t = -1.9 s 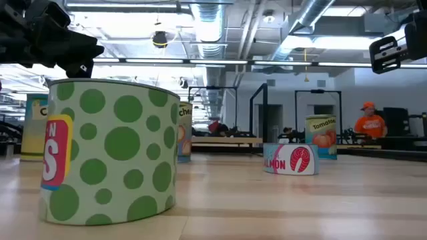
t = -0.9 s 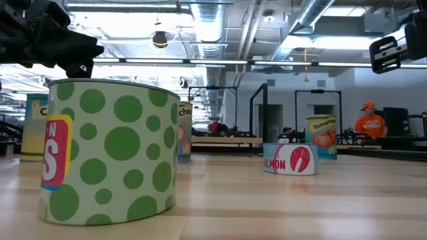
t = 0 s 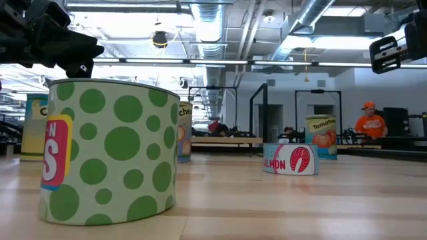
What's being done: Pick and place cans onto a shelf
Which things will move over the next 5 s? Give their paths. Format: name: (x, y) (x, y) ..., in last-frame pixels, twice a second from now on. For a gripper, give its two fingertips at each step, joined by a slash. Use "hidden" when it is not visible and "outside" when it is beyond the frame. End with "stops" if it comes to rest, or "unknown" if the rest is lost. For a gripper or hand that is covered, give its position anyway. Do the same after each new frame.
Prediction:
robot's left gripper: (102, 49)/(96, 43) (102, 49)/(96, 43) (102, 49)/(96, 43) (102, 49)/(96, 43) (102, 49)/(96, 43) (105, 51)/(100, 46) (107, 52)/(103, 47) stops
robot's right gripper: outside/(420, 19) outside/(419, 19) outside/(419, 19) outside/(420, 19) outside/(419, 17) outside outside/(335, 1) (318, 37)/(319, 37) (308, 89)/(309, 89) (304, 106)/(304, 106) (312, 103)/(314, 104)

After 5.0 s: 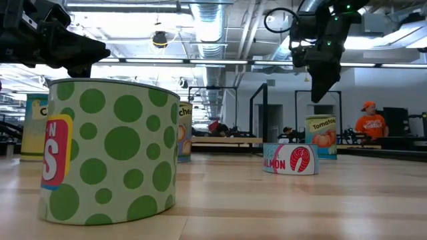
tomato can: (321, 137) (321, 137) (321, 137) (321, 137) (318, 134) (312, 128) (306, 122) (268, 102) (221, 78) (200, 88) (200, 112)
robot's right gripper: (312, 103)/(314, 104) (317, 112)/(324, 114) (323, 113)/(330, 114) (321, 112)/(329, 112) (328, 123)/(335, 122) (327, 123)/(331, 123) (315, 111)/(315, 111) (281, 53)/(281, 53) (230, 54)/(230, 54) (200, 71)/(200, 71) (200, 97)/(200, 97)

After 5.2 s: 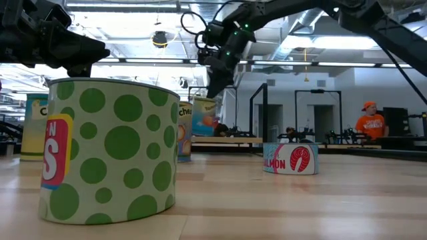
robot's left gripper: (108, 53)/(104, 48) (108, 53)/(104, 48) (107, 52)/(102, 47) (107, 52)/(102, 47) (106, 52)/(102, 46) (106, 52)/(101, 46) (106, 52)/(101, 46) (115, 40)/(114, 35) (118, 14)/(119, 11) (182, 29)/(182, 28) (202, 88)/(202, 88)
robot's right gripper: (206, 99)/(206, 99) (208, 100)/(209, 101) (224, 96)/(225, 97) (218, 113)/(219, 114) (193, 101)/(195, 102) (192, 115)/(194, 115) (171, 101)/(172, 102) (220, 49)/(220, 52) (286, 4)/(284, 9) (327, 40)/(326, 43) (336, 59)/(333, 61)

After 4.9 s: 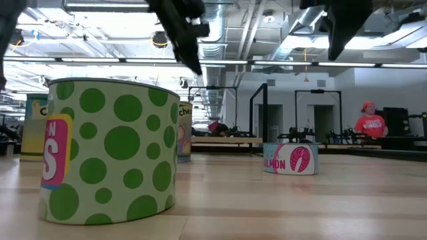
robot's left gripper: (201, 77)/(201, 77) (202, 108)/(202, 108) (189, 108)/(189, 108) (178, 107)/(178, 107) (167, 104)/(167, 104) (192, 109)/(192, 109) (154, 82)/(154, 82) (174, 89)/(174, 89) (171, 106)/(171, 106) (158, 112)/(158, 112) (184, 74)/(184, 74)
robot's right gripper: (334, 58)/(332, 60) (334, 56)/(331, 59) (322, 49)/(320, 53) (319, 47)/(317, 51) (319, 47)/(317, 51) (320, 48)/(318, 51) (338, 37)/(333, 41) (347, 30)/(341, 36) stops

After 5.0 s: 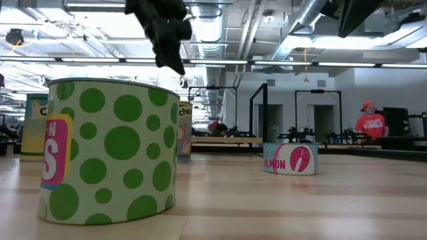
peach can: (174, 131) (174, 131) (174, 131) (176, 131) (178, 131) (187, 106) (196, 80) hidden hidden hidden hidden
robot's left gripper: (184, 74)/(184, 74) (167, 75)/(167, 75) (177, 90)/(174, 85) (173, 121)/(171, 116) (174, 118)/(174, 118) (185, 88)/(185, 88) (191, 65)/(191, 65) (160, 82)/(160, 82) (156, 100)/(156, 100) stops
robot's right gripper: (349, 30)/(343, 35) (358, 24)/(351, 30) (357, 24)/(351, 30) (358, 24)/(352, 30) (358, 24)/(352, 30) (357, 24)/(351, 30) (358, 24)/(351, 30) (340, 28)/(335, 33) (340, 28)/(335, 32) (340, 28)/(335, 33) (359, 18)/(351, 23)

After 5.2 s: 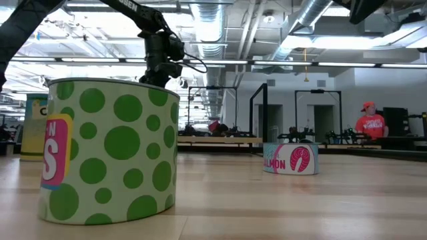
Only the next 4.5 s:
yellow corn can: (45, 127) (45, 127) (45, 127) (45, 127) (45, 127) (45, 127) (45, 127) (49, 128) (64, 132) hidden
robot's left gripper: (159, 103)/(160, 102) (179, 98)/(178, 97) (176, 117)/(175, 116) (161, 117)/(160, 117) (182, 71)/(181, 69) (123, 49)/(121, 45) (51, 79)/(50, 76) (50, 95)/(47, 93) (48, 103)/(45, 102) (73, 83)/(73, 84)
robot's right gripper: (361, 16)/(354, 22) (361, 16)/(354, 22) (362, 18)/(355, 24) (362, 18)/(355, 24) (362, 18)/(355, 24) (364, 18)/(357, 24) (362, 17)/(356, 23) (355, 13)/(349, 20) (347, 9)/(342, 16) (348, 9)/(342, 16)

